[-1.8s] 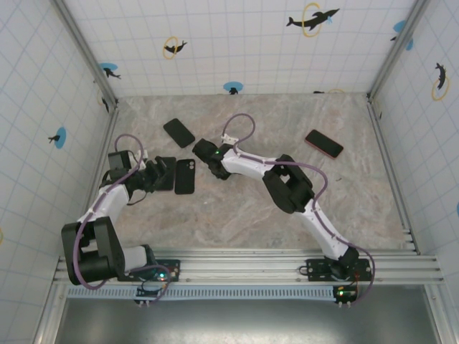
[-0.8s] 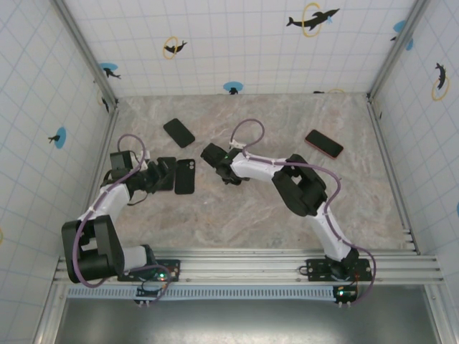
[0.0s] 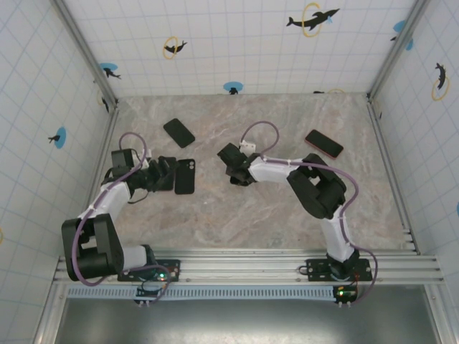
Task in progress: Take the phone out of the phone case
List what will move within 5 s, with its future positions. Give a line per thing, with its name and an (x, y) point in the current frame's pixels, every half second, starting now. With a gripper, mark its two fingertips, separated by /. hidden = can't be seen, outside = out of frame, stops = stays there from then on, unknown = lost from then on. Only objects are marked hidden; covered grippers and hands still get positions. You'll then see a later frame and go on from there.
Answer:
black smartphone: (238, 169) (242, 171) (239, 172) (235, 171) (234, 169) (235, 166) (239, 160) (243, 150) (247, 140) (251, 132) (255, 133)
black phone case: (238, 169) (242, 171) (239, 172) (235, 171) (234, 169) (235, 166) (239, 160) (243, 150) (247, 140) (251, 132) (255, 133)
robot's left gripper: (168, 177)/(178, 164) (175, 175)/(186, 163) (192, 164)/(205, 155) (215, 164)/(227, 158) (229, 159)/(233, 157) (230, 157)/(232, 156) (235, 149)/(236, 148) (238, 126)/(239, 124) (241, 122)/(242, 120) (243, 121)/(243, 119) (245, 120)/(245, 118)
robot's right gripper: (234, 165)/(252, 168) (236, 169)/(253, 171) (232, 173)/(247, 174) (228, 169)/(242, 170) (227, 167)/(239, 168) (226, 166)/(239, 167) (238, 162)/(252, 162) (250, 171)/(256, 171) (254, 158)/(255, 158) (252, 155)/(252, 155) (252, 155)/(253, 155)

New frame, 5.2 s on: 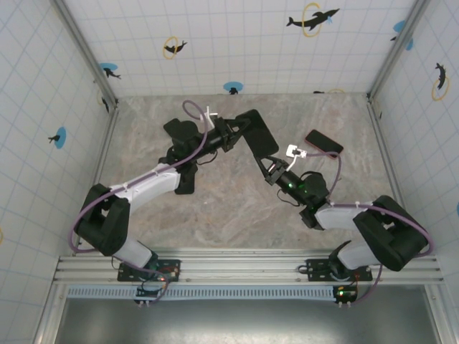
black smartphone: (257, 134) (255, 131) (255, 128) (255, 129) (255, 129) (257, 129) (259, 129) (258, 124) (257, 124) (257, 125) (257, 128)
black phone case: (257, 134) (255, 131) (255, 128) (255, 129) (255, 129) (257, 129) (259, 129) (258, 124) (257, 124) (257, 125) (257, 128)
robot's left gripper: (249, 123)/(249, 121) (247, 118)/(248, 116) (247, 117)/(247, 115) (247, 117)/(247, 116) (248, 118)/(248, 117) (251, 118)/(251, 117) (252, 114)/(252, 113) (250, 113)/(251, 112) (251, 114)/(251, 112) (249, 113)/(249, 112) (250, 118)/(250, 116)

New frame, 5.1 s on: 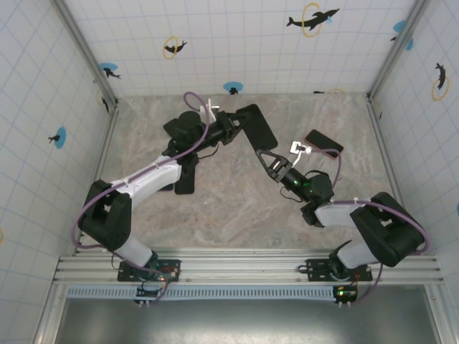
black smartphone: (257, 129) (256, 128) (257, 128) (257, 128) (254, 131) (250, 135) (247, 139) (245, 140) (244, 140) (243, 138) (243, 136)
black phone case: (257, 129) (256, 128) (257, 128) (257, 128) (254, 131) (250, 135) (247, 139) (245, 140) (244, 140) (243, 138) (243, 136)
robot's left gripper: (250, 118)/(250, 116) (250, 117)/(250, 116) (249, 117)/(250, 116) (251, 118)/(251, 117) (251, 116)/(252, 116) (247, 124)/(247, 125) (247, 126)/(247, 127) (246, 127)/(246, 128) (245, 128)/(245, 129) (244, 127)/(244, 128) (244, 122)/(244, 122)
robot's right gripper: (258, 150)/(258, 150) (257, 151)/(257, 151) (258, 152)/(258, 152) (261, 154)/(262, 152) (265, 159)/(271, 150) (258, 164)/(259, 158) (253, 165)/(253, 162) (252, 166)/(251, 164) (250, 167)/(250, 164) (249, 163)/(249, 161) (249, 159)/(249, 155)

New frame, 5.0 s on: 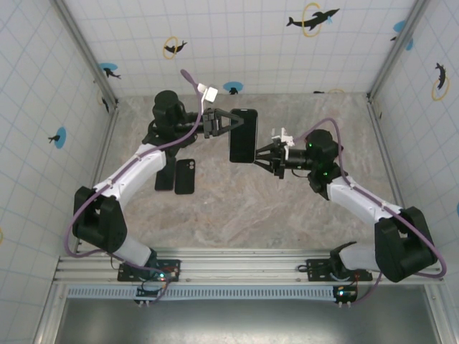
black smartphone: (243, 136) (243, 134) (244, 129) (248, 128) (254, 124) (259, 121) (262, 119) (260, 118) (257, 119) stops
black phone case: (243, 136) (243, 134) (244, 129) (248, 128) (254, 124) (259, 122) (262, 120) (260, 119) (257, 120) stops
robot's left gripper: (244, 122)/(244, 122) (242, 120)/(242, 120) (239, 115)/(238, 114) (241, 116)/(241, 115) (242, 122)/(244, 112) (240, 139)/(243, 128) (251, 141)/(252, 132) (255, 142)/(255, 133) (256, 139)/(256, 132) (254, 134)/(254, 131) (257, 135)/(257, 134)
robot's right gripper: (249, 159)/(249, 155) (252, 149)/(254, 144) (253, 143)/(253, 144) (256, 140)/(256, 140) (261, 136)/(261, 136) (265, 132)/(265, 132) (265, 132)/(265, 132) (261, 131)/(262, 131) (259, 131)/(260, 132) stops

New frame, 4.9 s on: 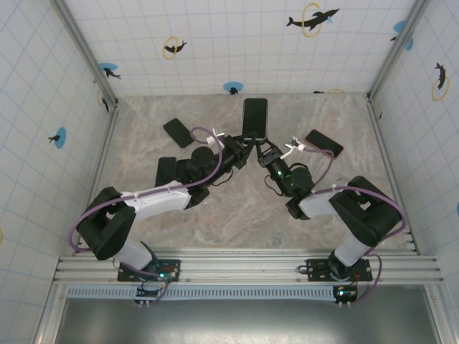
black smartphone: (255, 119) (256, 118) (256, 118) (257, 108) (263, 120) (251, 135) (226, 154) (221, 163) (217, 168) stops
black phone case: (255, 120) (257, 120) (259, 119) (257, 111) (276, 106) (276, 110) (263, 149) (253, 163) (251, 164) stops
robot's left gripper: (256, 135)/(256, 134) (258, 136)/(258, 135) (258, 141)/(258, 140) (267, 129)/(267, 127) (269, 140)/(269, 139) (255, 154)/(255, 153) (229, 171)/(230, 170) (222, 176)/(222, 175) (220, 181)/(220, 180) (218, 180)/(219, 179) (218, 184)/(219, 180)
robot's right gripper: (257, 135)/(257, 135) (262, 133)/(263, 133) (268, 129)/(268, 129) (262, 123)/(263, 123) (281, 118)/(282, 118) (282, 121)/(282, 122) (270, 157)/(271, 157) (260, 169)/(260, 170) stops

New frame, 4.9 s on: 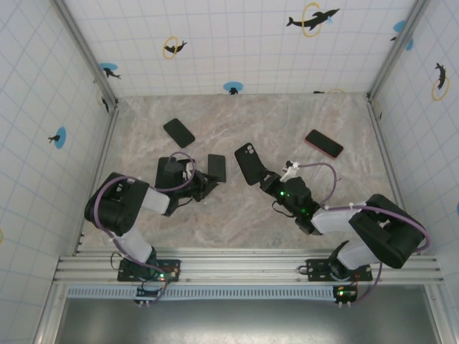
black phone case: (250, 164) (249, 165) (247, 167) (248, 171) (247, 171) (240, 171) (234, 171) stops
robot's left gripper: (219, 182)/(219, 179) (216, 188)/(218, 182) (213, 193)/(216, 187) (211, 193)/(215, 185) (208, 191)/(213, 182) (206, 185)/(212, 175) (206, 186)/(212, 176) (205, 186)/(212, 176) (205, 182)/(212, 171) (194, 170)/(205, 159) (175, 147)/(190, 135)
robot's right gripper: (258, 170)/(259, 170) (257, 171)/(258, 172) (256, 173)/(256, 173) (255, 176)/(256, 177) (251, 176)/(253, 177) (240, 175)/(242, 177) (238, 180)/(239, 180) (238, 181)/(240, 183) (234, 179)/(243, 182) (235, 177)/(249, 179) (238, 169)/(258, 168)

